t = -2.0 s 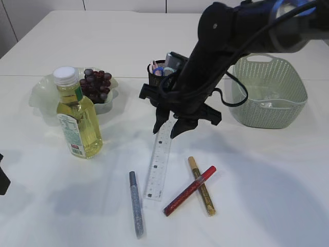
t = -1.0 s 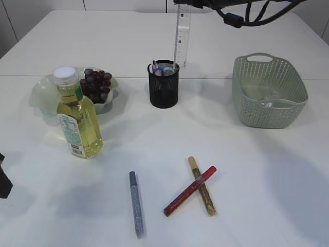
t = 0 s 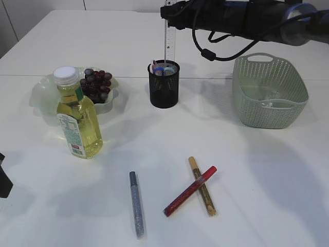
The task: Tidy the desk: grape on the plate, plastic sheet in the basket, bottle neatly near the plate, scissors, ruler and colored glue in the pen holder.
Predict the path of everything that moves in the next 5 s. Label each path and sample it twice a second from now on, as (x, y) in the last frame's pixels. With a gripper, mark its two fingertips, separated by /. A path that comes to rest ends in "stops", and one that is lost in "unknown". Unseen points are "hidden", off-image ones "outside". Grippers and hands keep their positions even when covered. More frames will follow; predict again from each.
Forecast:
clear plastic ruler: (170, 34) (164, 57) (159, 75) stops
robot's right gripper: (162, 11)/(171, 8) (160, 25)/(170, 22) (165, 18)/(180, 16) (195, 29)/(210, 28) (235, 88)/(253, 86) (248, 161)/(270, 163) (193, 162)/(214, 173) (196, 175)/(214, 189) (193, 170)/(209, 185) (194, 176)/(210, 190) (196, 175)/(205, 183)

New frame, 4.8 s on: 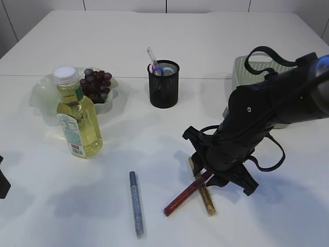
red glitter glue pen: (190, 191) (189, 191) (187, 188) (185, 186) (182, 185) (178, 183) stops
robot's left gripper: outside/(4, 191) outside/(4, 191) outside/(4, 191) outside/(4, 191) outside/(4, 191) outside/(4, 191) outside/(4, 190) outside/(5, 189) outside/(6, 187) outside/(7, 182) outside/(7, 182)
robot's right gripper: (195, 175)/(207, 186) (196, 175)/(205, 183) (198, 175)/(199, 176) (197, 174)/(199, 176) (193, 170)/(204, 180) (191, 168)/(202, 179) (193, 159)/(206, 164) (206, 160)/(220, 160) (201, 166)/(215, 165) (195, 170)/(209, 169) (191, 172)/(205, 170)

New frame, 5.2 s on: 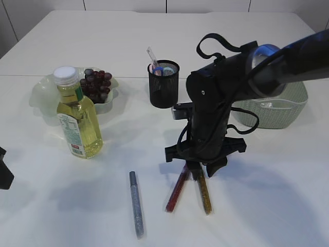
gold glitter glue pen: (203, 184) (203, 184) (203, 184) (203, 181) (202, 157) (181, 92) (171, 49) (165, 34) (165, 56) (165, 78) (165, 79)
robot's left gripper: outside/(7, 182) outside/(7, 183) outside/(7, 183) outside/(7, 183) outside/(7, 183) outside/(7, 183) outside/(6, 187) outside/(4, 188) outside/(3, 184) stops
robot's right gripper: (193, 177)/(206, 175) (192, 178)/(205, 176) (194, 179)/(204, 177) (196, 178)/(201, 177) (200, 153)/(205, 152) (174, 80)/(178, 80) (168, 26)/(171, 27) (160, 16)/(163, 16) (157, 34)/(165, 31) (160, 26)/(174, 26) (178, 74)/(195, 74)

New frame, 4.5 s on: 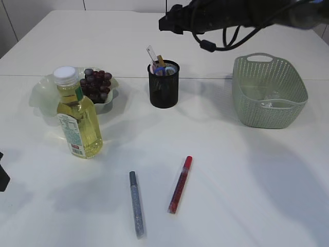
red glitter glue pen: (180, 185) (180, 185) (180, 185) (180, 185) (180, 185) (180, 185) (180, 185) (180, 184) (178, 184) (176, 148) (172, 91)
robot's left gripper: outside/(3, 184) outside/(3, 184) outside/(4, 182) outside/(5, 179) outside/(6, 178) outside/(6, 178) outside/(8, 176) outside/(9, 175) outside/(9, 175) outside/(9, 174) outside/(7, 176)
robot's right gripper: (160, 25)/(174, 26) (178, 76)/(196, 76) (171, 132)/(192, 131) (173, 150)/(194, 151) (171, 164)/(191, 167) (171, 171)/(190, 176) (171, 171)/(190, 175) (172, 172)/(190, 177) (177, 175)/(184, 176) (169, 152)/(175, 152) (160, 91)/(165, 92)

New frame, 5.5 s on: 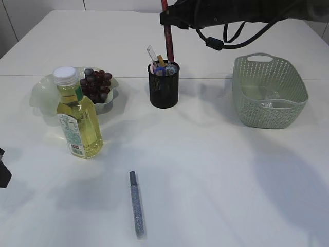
red glitter glue pen: (168, 30) (167, 29) (171, 80) (168, 79) hidden hidden hidden hidden hidden (168, 79) (168, 79)
robot's left gripper: outside/(5, 181) outside/(4, 181) outside/(4, 181) outside/(4, 180) outside/(5, 178) outside/(7, 172) outside/(7, 171) stops
robot's right gripper: (162, 18)/(166, 18) (161, 19)/(165, 18) (159, 32)/(171, 29) (166, 32)/(183, 36) (158, 60)/(180, 59) (124, 114)/(148, 111) (134, 167)/(158, 161) (131, 187)/(156, 184) (118, 195)/(143, 191) (122, 204)/(146, 199) (126, 205)/(149, 199)

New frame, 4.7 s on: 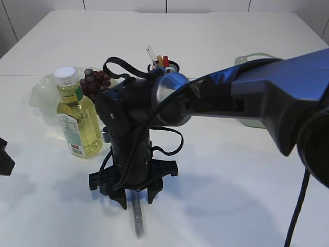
silver glitter glue pen: (136, 204) (138, 204) (142, 195) (150, 160) (156, 114) (160, 59) (163, 28) (164, 41) (164, 75) (164, 79) (164, 79)
robot's right gripper: (123, 206)/(146, 201) (126, 205)/(148, 199) (135, 203)/(141, 202) (136, 184)/(142, 182) (159, 120)/(164, 121) (154, 50)/(157, 52) (159, 24)/(162, 24) (160, 31)/(163, 30) (152, 37)/(164, 34) (173, 36)/(188, 35) (245, 27)/(267, 23)

